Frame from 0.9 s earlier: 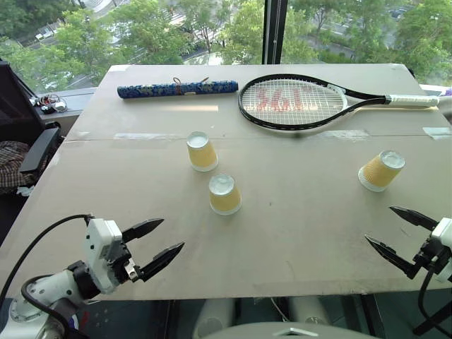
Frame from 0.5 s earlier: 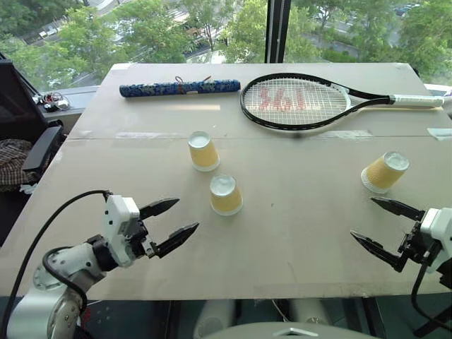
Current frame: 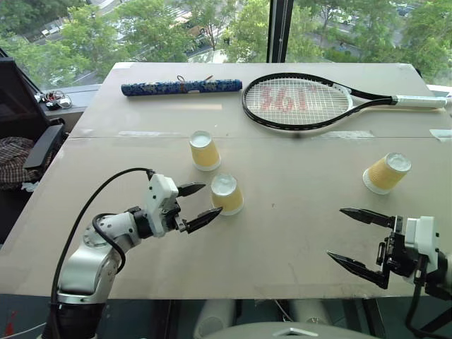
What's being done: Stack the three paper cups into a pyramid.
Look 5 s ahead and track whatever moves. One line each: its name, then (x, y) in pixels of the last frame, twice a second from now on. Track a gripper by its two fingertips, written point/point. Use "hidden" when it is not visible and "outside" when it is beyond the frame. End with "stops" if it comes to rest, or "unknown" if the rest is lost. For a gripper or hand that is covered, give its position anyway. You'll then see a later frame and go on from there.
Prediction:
yellow paper cup: (226, 195) (237, 194) (296, 184) (306, 186) stops
yellow paper cup: (204, 151) (204, 151) (204, 151) (204, 151) (204, 151) (204, 151) (206, 151) (238, 168) (270, 186) stops
left gripper: (206, 184)/(223, 208) (229, 185)/(237, 198) (290, 174)/(297, 189) (270, 169)/(281, 182) (214, 157)/(234, 168) (175, 143)/(201, 153) (196, 141)/(212, 149) (232, 157)/(245, 169) (267, 172)/(277, 190) (269, 165)/(283, 191) (230, 172)/(242, 198)
right gripper: (339, 210)/(327, 251) (343, 208)/(326, 248) (360, 215)/(336, 247) (359, 211)/(334, 243) (351, 203)/(327, 235) (347, 198)/(323, 230) (350, 205)/(326, 237) (361, 207)/(334, 237) (370, 209)/(340, 237) (370, 211)/(340, 240) (384, 195)/(354, 220)

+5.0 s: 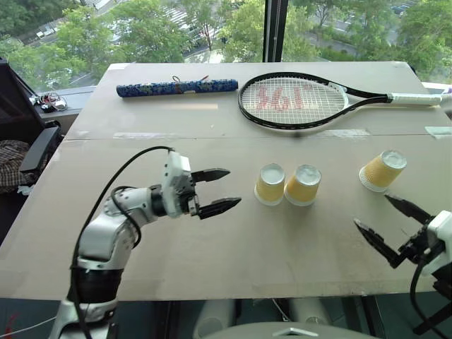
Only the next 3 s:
yellow paper cup: (385, 172) (385, 171) (380, 168) (346, 166) (312, 164) (299, 164) (300, 165)
left gripper: (230, 172)/(242, 198) (216, 179)/(224, 216) (211, 185)/(217, 228) (194, 189)/(202, 229) (178, 193)/(187, 230) (177, 196)/(189, 228) (182, 199)/(198, 224)
right gripper: (384, 195)/(354, 220) (408, 168)/(373, 178) (396, 161)/(370, 166) (361, 157)/(338, 167) (327, 152)/(307, 168) (322, 143)/(304, 173) (338, 147)/(321, 185)

